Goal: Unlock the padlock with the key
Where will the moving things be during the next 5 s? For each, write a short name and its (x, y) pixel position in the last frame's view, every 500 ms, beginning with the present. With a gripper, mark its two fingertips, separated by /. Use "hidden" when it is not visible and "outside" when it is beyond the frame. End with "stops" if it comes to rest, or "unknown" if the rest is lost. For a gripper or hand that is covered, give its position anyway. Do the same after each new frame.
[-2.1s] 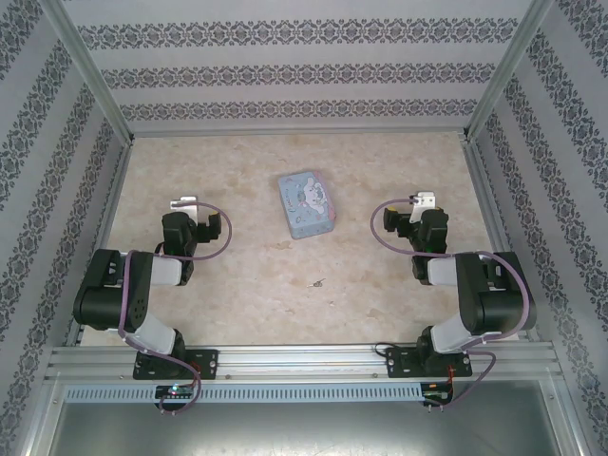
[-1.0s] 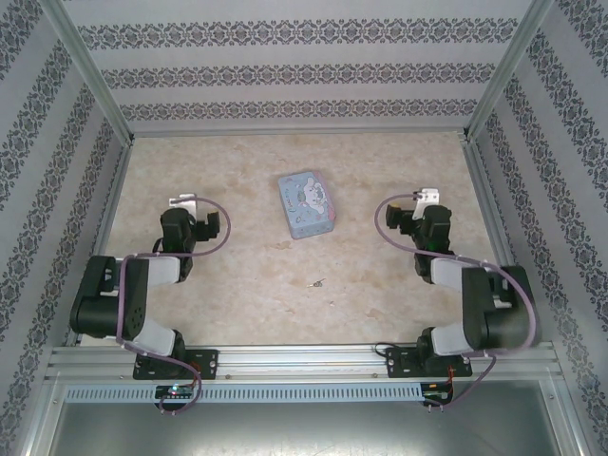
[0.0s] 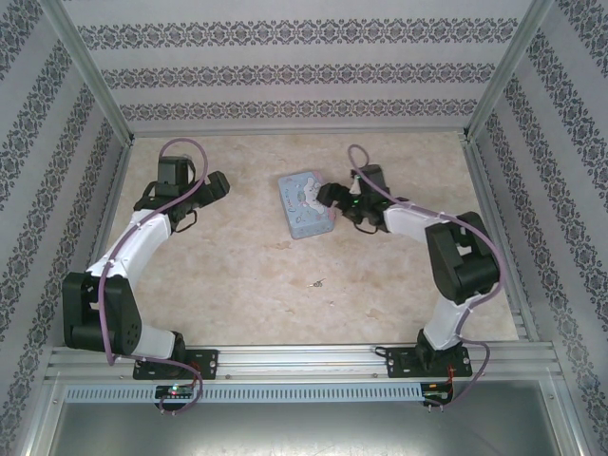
light blue cartoon tin box: (306, 204) (273, 213) (273, 213) (273, 213) (286, 216) (295, 219) (301, 220) stops
small blue padlock: hidden (293, 228) (292, 230) (292, 230) (293, 238) (299, 243) (304, 244) (304, 244) (304, 244) (304, 244) hidden
robot's left gripper: (194, 197)/(222, 184) (197, 195)/(225, 181) (220, 235)/(244, 216) (239, 226)/(264, 209) (251, 208)/(276, 193) (267, 212)/(294, 200) (269, 200)/(297, 190) (255, 215)/(283, 205) (244, 247)/(270, 232) (244, 250)/(269, 234) (245, 252)/(269, 237)
robot's right gripper: (320, 197)/(340, 209) (291, 198)/(310, 206) (295, 165)/(312, 175) (289, 183)/(300, 190) (301, 200)/(312, 206) (317, 209)/(329, 217) (328, 195)/(343, 206) (327, 236)/(345, 242) (323, 275)/(342, 281) (314, 270)/(329, 278) (313, 275)/(327, 282)

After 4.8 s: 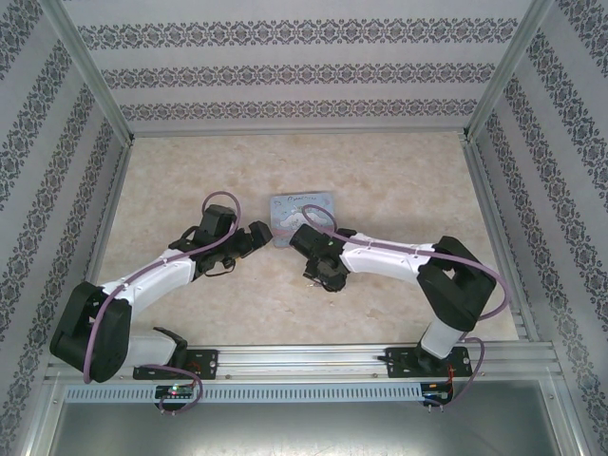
small silver keys on a ring: (316, 283) (316, 283) (319, 287) (323, 275) (330, 237) (318, 218) (319, 206) stops
robot's left gripper: (244, 252)/(269, 236) (246, 252)/(270, 237) (246, 255)/(270, 239) (250, 251)/(274, 236) (267, 237)/(286, 220) (299, 221)/(304, 202) (314, 214)/(313, 195) (322, 210)/(319, 193) (321, 207)/(319, 193) (321, 207)/(319, 196) (321, 206)/(320, 201)
robot's right gripper: (315, 275)/(329, 282) (314, 279)/(327, 285) (322, 284)/(323, 284) (326, 271)/(326, 272) (330, 229)/(331, 229) (319, 214)/(320, 215) (324, 198)/(324, 199) (319, 202)/(319, 202) (321, 204)/(322, 204) stops

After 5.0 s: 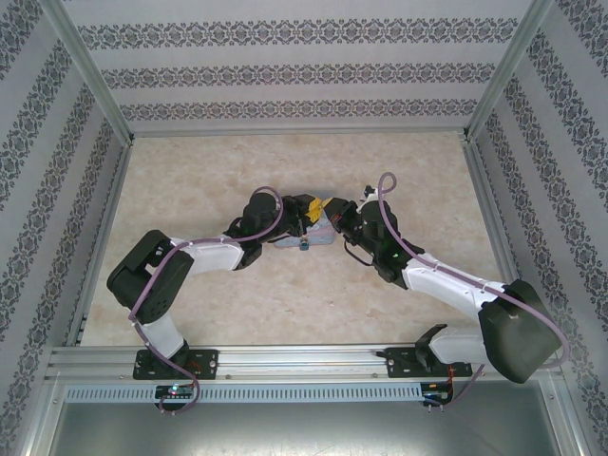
small silver keys on a ring: (320, 208) (322, 213) (316, 185) (309, 188) (303, 189) (300, 186) (297, 184) (297, 184) (297, 184) (296, 189) (301, 195)
robot's left gripper: (321, 206)/(320, 201) (320, 205)/(320, 205) (319, 174)/(319, 174) (312, 166)/(312, 166) (305, 175)/(305, 175) (300, 172)/(300, 172) (296, 170)/(297, 170) (298, 171)/(298, 171) (297, 170)/(298, 170) (297, 175)/(297, 175) (290, 176)/(292, 174)
robot's right gripper: (326, 203)/(326, 203) (333, 204)/(340, 216) (353, 207)/(360, 219) (331, 189)/(336, 198) (318, 183)/(321, 188) (305, 182)/(307, 187) (300, 184)/(302, 189) (298, 183)/(300, 187) (298, 182)/(299, 183) (301, 187)/(301, 188) (303, 190)/(303, 190)

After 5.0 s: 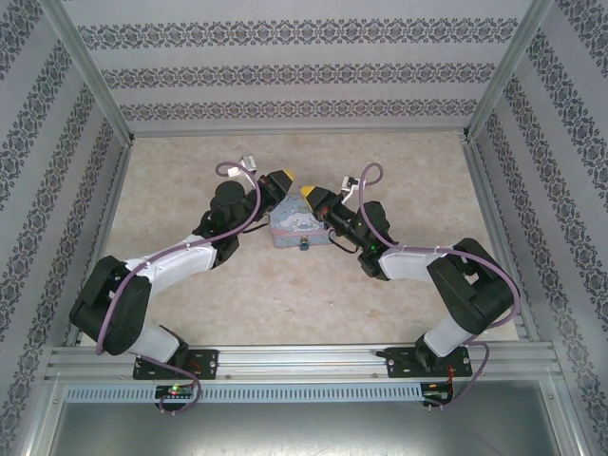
small silver keys on a ring: (301, 195) (302, 203) (308, 214) (309, 211) (314, 200) (312, 201) stops
robot's left gripper: (290, 176)/(292, 174) (282, 189)/(296, 176) (286, 194)/(295, 187) (288, 203)/(299, 194) (273, 242)/(296, 237) (287, 260)/(310, 264) (291, 253)/(313, 259) (299, 242)/(321, 248) (303, 238)/(323, 240) (306, 241)/(322, 238) (307, 237)/(318, 229)
robot's right gripper: (303, 190)/(303, 190) (303, 195)/(303, 195) (309, 207)/(309, 208) (315, 203)/(315, 203) (319, 193)/(319, 193) (312, 198)/(312, 198) stops

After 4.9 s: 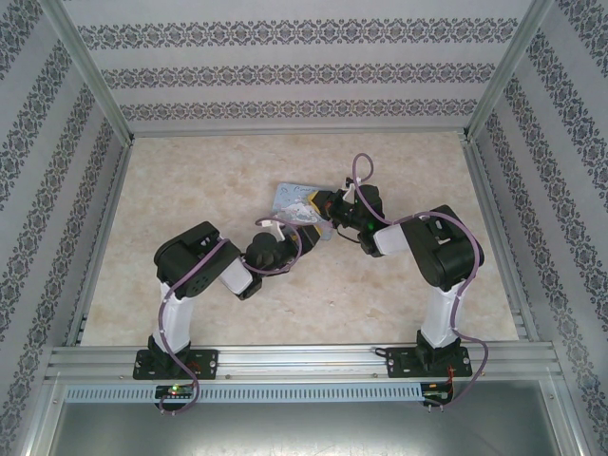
light blue cartoon tin box: (303, 211) (303, 211) (302, 211) (302, 211) (302, 211) (305, 213) (311, 215) (316, 218) stops
small silver keys on a ring: (308, 201) (307, 201) (307, 201) (307, 200) (308, 202) (314, 216) (323, 237) (333, 259) (331, 258) (327, 252) (326, 249)
robot's left gripper: (308, 237)/(319, 230) (303, 239)/(311, 233) (304, 240)/(312, 235) (305, 240)/(311, 237) (306, 239)/(307, 238) (306, 245)/(307, 245) (311, 248)/(312, 248) (317, 247)/(317, 247) (320, 242)/(320, 242) stops
robot's right gripper: (310, 198)/(310, 198) (309, 197)/(310, 198) (309, 197)/(310, 198) (309, 197)/(309, 197) (309, 197)/(309, 197) (320, 206)/(320, 207) (332, 250)/(332, 251) (334, 258)/(334, 258) (331, 255)/(331, 256) (329, 249)/(329, 249) (327, 246)/(327, 246)

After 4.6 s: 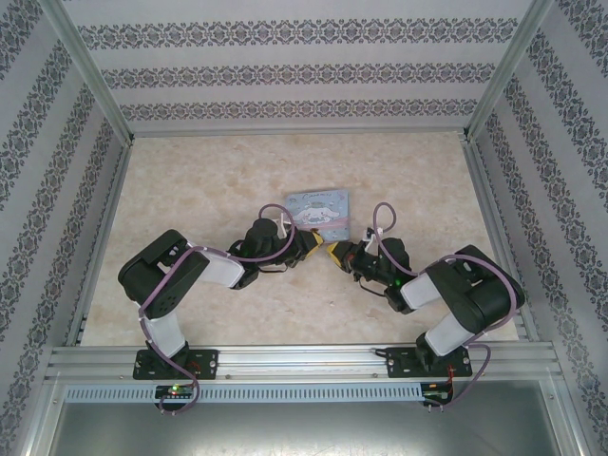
light blue cartoon tin box: (317, 217) (317, 217) (317, 217) (317, 217) (317, 217) (316, 216) (315, 214) (312, 212) (312, 211) (311, 209) (310, 206)
small blue padlock: (317, 237) (317, 237) (317, 237) (317, 236) (316, 236) (315, 236) (314, 234) (312, 233) (312, 231) (311, 229) (310, 224)
small silver keys on a ring: (327, 251) (325, 248) (324, 246) (323, 245) (325, 248) (325, 249) (320, 246) (319, 244) (319, 241) (318, 237) (317, 232)
robot's left gripper: (320, 242)/(320, 241) (320, 242)/(320, 241) (319, 242)/(320, 241) (320, 242)/(320, 241) (319, 241)/(319, 239) (317, 241)/(318, 240) (316, 241)/(317, 240) (315, 240)/(316, 238) (315, 235)/(315, 234) (315, 234)/(315, 233) (314, 230)/(315, 229)
robot's right gripper: (329, 248)/(329, 248) (327, 246)/(327, 246) (326, 242)/(326, 243) (325, 242)/(325, 242) (328, 247)/(328, 248) (328, 247)/(328, 248) (323, 244)/(323, 244) (322, 242)/(322, 242) (321, 238)/(321, 238) (321, 236)/(321, 237) (320, 231)/(320, 231)

